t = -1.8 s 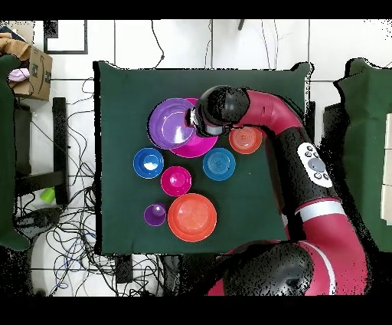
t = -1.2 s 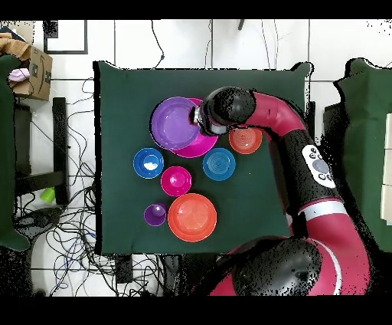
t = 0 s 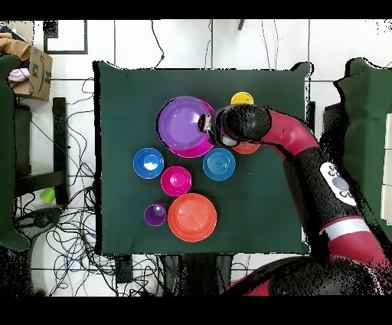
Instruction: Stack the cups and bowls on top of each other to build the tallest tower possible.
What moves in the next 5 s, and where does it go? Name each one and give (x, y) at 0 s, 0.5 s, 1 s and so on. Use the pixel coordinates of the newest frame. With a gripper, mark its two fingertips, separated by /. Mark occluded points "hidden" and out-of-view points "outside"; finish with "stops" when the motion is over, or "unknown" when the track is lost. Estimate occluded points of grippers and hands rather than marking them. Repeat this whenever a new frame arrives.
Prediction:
purple bowl: (183, 123) (173, 147) (174, 152) (175, 153) (176, 149) (173, 140) (174, 131) (180, 122) (182, 118) (181, 120) (181, 126)
gripper: (204, 125)/(204, 125) (195, 145)/(195, 145) (197, 152)/(197, 152) (197, 153)/(197, 153) (198, 149)/(198, 149) (195, 139)/(195, 139) (196, 131)/(196, 131) (202, 122)/(202, 122) (203, 120)/(203, 120) (202, 123)/(202, 123) (203, 128)/(203, 128)

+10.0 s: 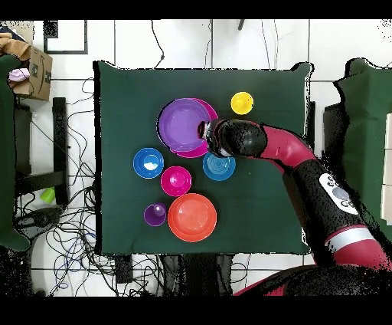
gripper: (205, 127)/(205, 127) (204, 126)/(206, 127) (202, 127)/(214, 128) (204, 127)/(215, 127) (211, 128)/(223, 128) (217, 127)/(229, 128) (223, 120)/(235, 121) (225, 112)/(237, 114) (221, 98)/(233, 100) (221, 87)/(233, 90) (231, 84)/(242, 87)

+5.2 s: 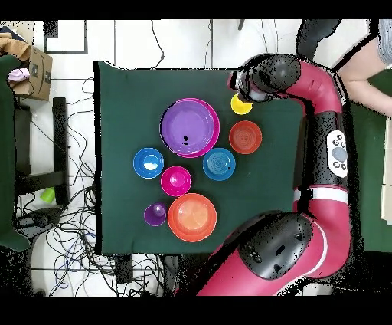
gripper: (232, 84)/(243, 87) (224, 98)/(235, 100) (220, 106)/(232, 107) (224, 106)/(235, 107) (226, 107)/(237, 108) (225, 107)/(236, 107) (225, 108)/(236, 107) (225, 109)/(237, 109) (225, 109)/(236, 109) (228, 107)/(229, 107) (232, 102)/(232, 102)

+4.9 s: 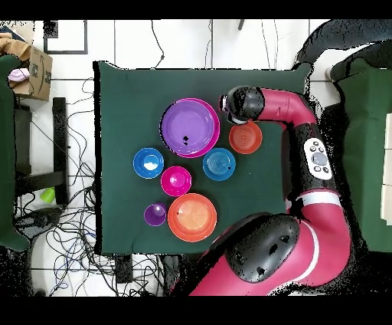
purple bowl: (187, 128) (187, 128) (187, 128) (187, 128) (187, 128) (187, 128) (187, 128) (187, 128) (187, 128) (189, 128) (196, 132)
gripper: (232, 102)/(232, 102) (232, 102)/(232, 102) (238, 104)/(238, 104) (246, 106)/(246, 106) (232, 124)/(232, 124) (211, 142)/(211, 142) (198, 147)/(198, 147) (185, 147)/(185, 147) (185, 147)/(185, 147) (190, 147)/(190, 147) (188, 149)/(188, 149)

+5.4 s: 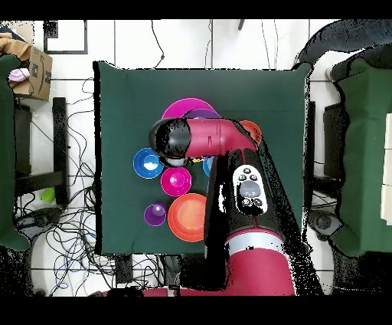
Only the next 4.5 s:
purple bowl: (201, 135) (203, 132) (203, 126) (203, 125) (204, 131) (203, 135) (203, 132) (203, 129) (200, 128) (200, 128)
yellow cup: (196, 150) (197, 148) (197, 143) (196, 138) (191, 138) (189, 136) (190, 133) hidden hidden (181, 121)
gripper: (185, 148)/(185, 148) (186, 147)/(186, 147) (190, 142)/(190, 142) (190, 135)/(190, 135) (179, 137)/(179, 137) (178, 134)/(178, 134) (181, 127)/(181, 127) (180, 116)/(180, 116) (173, 115)/(173, 115) (173, 118)/(173, 118)

